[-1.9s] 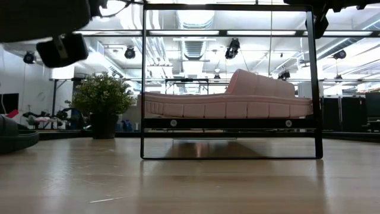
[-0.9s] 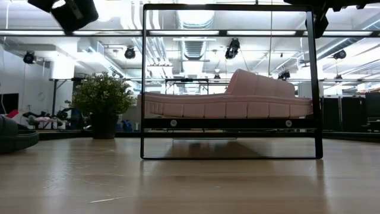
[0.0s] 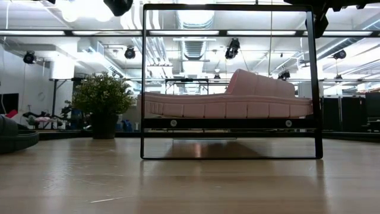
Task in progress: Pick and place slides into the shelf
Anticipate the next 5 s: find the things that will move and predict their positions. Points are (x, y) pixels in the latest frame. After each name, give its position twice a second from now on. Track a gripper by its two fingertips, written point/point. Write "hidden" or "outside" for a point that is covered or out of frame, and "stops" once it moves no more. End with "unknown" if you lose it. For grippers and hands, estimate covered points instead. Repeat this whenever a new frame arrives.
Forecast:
dark slide sandal: hidden (142, 2) (154, 5) (166, 8) (175, 9) (189, 14) (198, 26) (195, 49) (193, 71) (189, 82) (186, 89)
robot's left gripper: outside outside outside outside outside (172, 1)/(172, 1) (190, 19)/(190, 19) (183, 41)/(183, 41) (182, 59)/(182, 59) (181, 69)/(181, 69) (180, 77)/(180, 77)
robot's right gripper: (284, 0)/(284, 0) (284, 0)/(284, 0) (284, 0)/(284, 0) (284, 0)/(284, 0) (284, 0)/(284, 0) (284, 0)/(284, 0) (284, 1)/(284, 1) (284, 4)/(284, 4) (284, 5)/(284, 5) (284, 5)/(284, 5) (285, 9)/(285, 9)

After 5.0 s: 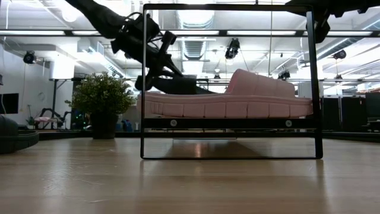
dark slide sandal: (186, 89) (190, 92) (190, 94) (190, 96) (191, 99) hidden hidden hidden hidden hidden hidden
robot's left gripper: (180, 77)/(180, 77) (183, 78)/(183, 78) (181, 89)/(181, 89) (180, 87)/(180, 87) (185, 90)/(185, 90) (189, 93)/(189, 93) (189, 100)/(189, 100) (188, 101)/(188, 101) (188, 102)/(190, 97) (189, 103)/(192, 92) (188, 104)/(191, 93)

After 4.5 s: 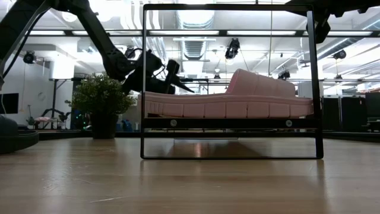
robot's left gripper: (189, 103)/(192, 92) (188, 104)/(191, 93) (188, 100)/(191, 89) (185, 106)/(190, 95) (184, 107)/(189, 96) (177, 99)/(182, 89) (169, 47)/(170, 35) (135, 12)/outside (84, 44)/(81, 28) (55, 75)/(46, 62) (23, 96)/(9, 82)

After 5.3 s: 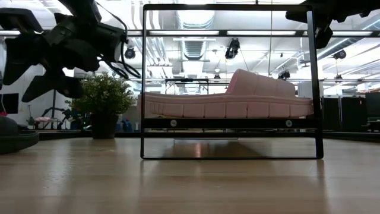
dark slide sandal: (11, 137) (11, 137) (11, 137) (11, 137) (9, 131) (8, 123) (6, 106) (6, 92) (11, 77) (25, 65) (45, 64)
robot's left gripper: (25, 99)/(10, 85) (11, 111)/outside outside outside outside outside outside outside outside (21, 32)/(21, 32) (53, 25)/(53, 25)

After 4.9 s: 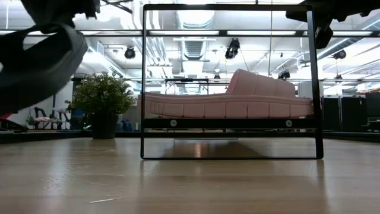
dark slide sandal: (34, 68) (85, 48) (137, 27) (160, 33) (190, 38) (196, 60) (200, 79) (197, 88) (194, 97) hidden hidden
robot's left gripper: (45, 27)/(45, 27) (84, 17)/(84, 17) (118, 2)/(118, 2) (144, 10)/(144, 10) (174, 18)/(174, 18) (197, 40)/(197, 39) (196, 62)/(196, 62) (193, 69)/(193, 69) (189, 83)/(189, 83) (186, 91)/(186, 91) (180, 100)/(180, 100)

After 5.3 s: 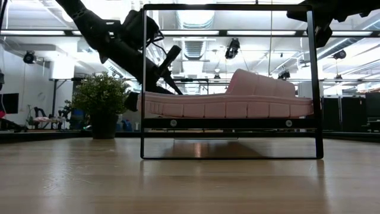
robot's left gripper: (182, 98)/(182, 98) (190, 104)/(190, 104) (193, 101)/(193, 100) (186, 111)/(192, 102) (181, 106)/(188, 96) (181, 61)/(184, 52) outside outside outside (105, 10)/(105, 10) (87, 17)/(87, 17)
robot's right gripper: (288, 16)/(287, 16) (287, 16)/(287, 16) (287, 13)/(287, 13) (287, 13)/(287, 13) (287, 13)/(287, 13) (287, 13)/(287, 13) outside outside outside outside (314, 18)/(314, 18)

